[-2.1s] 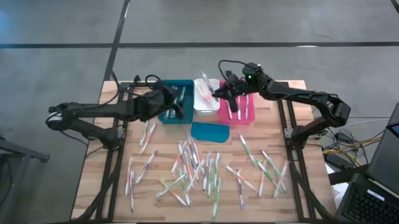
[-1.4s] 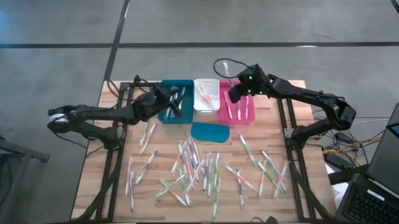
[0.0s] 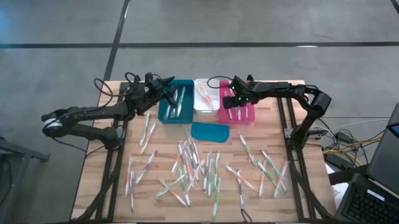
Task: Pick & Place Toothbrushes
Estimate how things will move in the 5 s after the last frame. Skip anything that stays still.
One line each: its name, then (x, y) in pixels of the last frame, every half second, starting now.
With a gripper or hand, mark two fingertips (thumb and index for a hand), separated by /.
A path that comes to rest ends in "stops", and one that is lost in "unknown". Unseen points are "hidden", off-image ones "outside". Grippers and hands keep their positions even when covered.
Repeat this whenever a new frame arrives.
wrapped orange toothbrush: (242, 179) (242, 179) (242, 179) (242, 179) (242, 179) (242, 179) (242, 179) (242, 179) (243, 180) (238, 169) (226, 136)
robot's left gripper: (175, 77)/(180, 82) (175, 77)/(180, 82) (175, 77)/(180, 82) (175, 77)/(180, 83) (179, 82)/(183, 87) (179, 84)/(183, 90) stops
robot's right gripper: (232, 105)/(234, 104) (231, 105)/(236, 105) (228, 107)/(231, 105) (230, 138)/(230, 137) (235, 167)/(236, 166) (242, 182)/(242, 181) (242, 185)/(244, 181) (244, 185)/(247, 179) (246, 183)/(248, 181) (243, 177)/(244, 176) (225, 142)/(226, 142)

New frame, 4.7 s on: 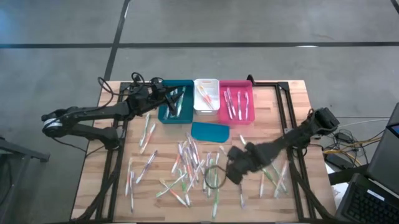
wrapped orange toothbrush: (234, 161) (220, 120) (210, 96) (207, 90) (205, 86) (204, 91) (205, 95) stops
robot's left gripper: (180, 86)/(183, 91) (179, 85)/(183, 91) (180, 85)/(184, 91) (180, 85)/(184, 91) (180, 85)/(184, 91) (180, 85)/(184, 91) (180, 85)/(184, 91) (180, 86)/(184, 92) (180, 87)/(184, 93) (171, 92)/(176, 96) (151, 101)/(157, 103)
robot's right gripper: (235, 164)/(236, 163) (221, 127)/(222, 126) (213, 103)/(213, 102) (209, 93)/(210, 93) (208, 92)/(209, 91) (209, 97)/(209, 96) (208, 102)/(210, 100) (207, 98)/(211, 94) (213, 88)/(216, 85) (226, 78)/(226, 77) (229, 79)/(229, 79)

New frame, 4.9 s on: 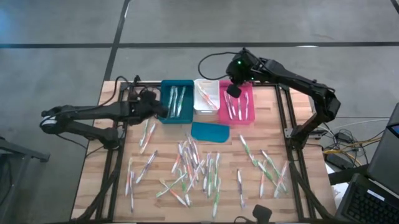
wrapped green toothbrush: (145, 129) (145, 129) (145, 129) (145, 129) (145, 129) (145, 130) (144, 125) (154, 111) (164, 95) (171, 87) (178, 84)
robot's left gripper: (154, 98)/(160, 101) (145, 113)/(151, 115) (140, 122)/(146, 124) (144, 123)/(150, 126) (143, 126)/(149, 128) (145, 126)/(147, 127) (145, 122)/(146, 123) (156, 103)/(157, 104) (170, 95)/(170, 96) (178, 87)/(178, 87) (179, 89)/(178, 89)
robot's right gripper: (230, 79)/(230, 79) (224, 86)/(224, 86) (224, 87)/(224, 87) (224, 87)/(224, 87) (224, 90)/(224, 90) stops

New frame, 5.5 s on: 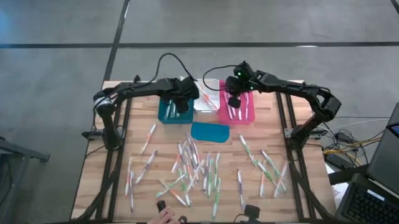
wrapped green toothbrush: (185, 91) (187, 96) (188, 101) stops
hand on the left: (178, 222)/(173, 212) (185, 222)/(179, 212) (188, 222)/(180, 213) (166, 223)/(163, 218) outside outside outside outside outside outside outside
robot's left gripper: (184, 99)/(183, 99) (186, 101)/(186, 101) (190, 101)/(187, 102) (188, 97)/(186, 99) (181, 86)/(181, 89) (165, 82)/(167, 85) (162, 90)/(163, 92) (161, 114)/(162, 116) (157, 138)/(157, 138) (148, 158)/(148, 158) (143, 184)/(143, 184)
robot's right gripper: (225, 92)/(226, 92) (225, 92)/(225, 92) (225, 92)/(225, 92) (226, 93)/(226, 93) (226, 93)/(226, 93) (224, 96)/(224, 96) (221, 102)/(221, 102) (222, 108)/(222, 107) (222, 107)/(222, 107) (222, 107)/(222, 107) (219, 105)/(219, 105)

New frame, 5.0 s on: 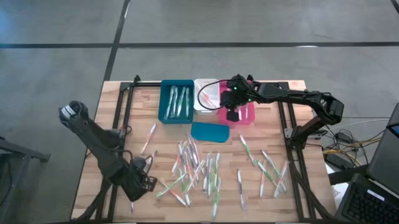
wrapped purple toothbrush: (132, 192) (132, 192) (132, 192) (132, 192) (133, 192) (135, 192) (141, 183) (156, 164) (172, 145) (183, 134) (193, 126)
robot's left gripper: (143, 184)/(143, 184) (138, 197)/(143, 198) (128, 199)/(138, 200) (129, 196)/(136, 196) (130, 196)/(136, 196) (134, 197)/(136, 197) (133, 193)/(134, 193) (163, 159)/(164, 159) (174, 133)/(175, 134) (192, 121)/(193, 122) (206, 114)/(206, 115)
robot's right gripper: (219, 105)/(219, 105) (219, 104)/(219, 104) (218, 105)/(218, 104) (218, 106)/(218, 106) (218, 107)/(218, 107) (218, 107)/(218, 106) (219, 107)/(219, 107) (212, 124)/(212, 124) (208, 129)/(208, 129) (210, 128)/(209, 124) (210, 128)/(207, 121)

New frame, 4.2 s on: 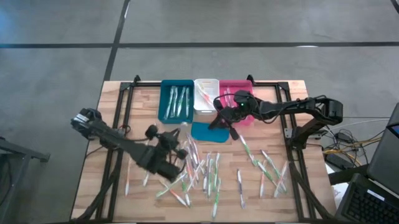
wrapped purple toothbrush: (176, 138) (187, 131) (197, 123) (205, 117) (202, 114) (205, 113) (208, 113) (210, 112) (211, 106) (214, 94) (224, 78)
robot's left gripper: (179, 128)/(180, 129) (198, 117)/(199, 118) (209, 114)/(209, 115) (209, 113)/(209, 114) (203, 111)/(203, 112) (209, 111)/(210, 112) (213, 110)/(214, 111) (212, 108)/(213, 112) (192, 102)/(198, 111) (187, 106)/(191, 114) (183, 108)/(187, 116)
robot's right gripper: (208, 128)/(208, 127) (210, 129)/(208, 124) (209, 125)/(206, 119) (207, 121)/(205, 117) (209, 118)/(207, 113) (209, 119)/(206, 111) (208, 116)/(206, 112) (207, 115)/(207, 114) (206, 112)/(206, 111) (209, 101)/(209, 101) (227, 85)/(228, 85)

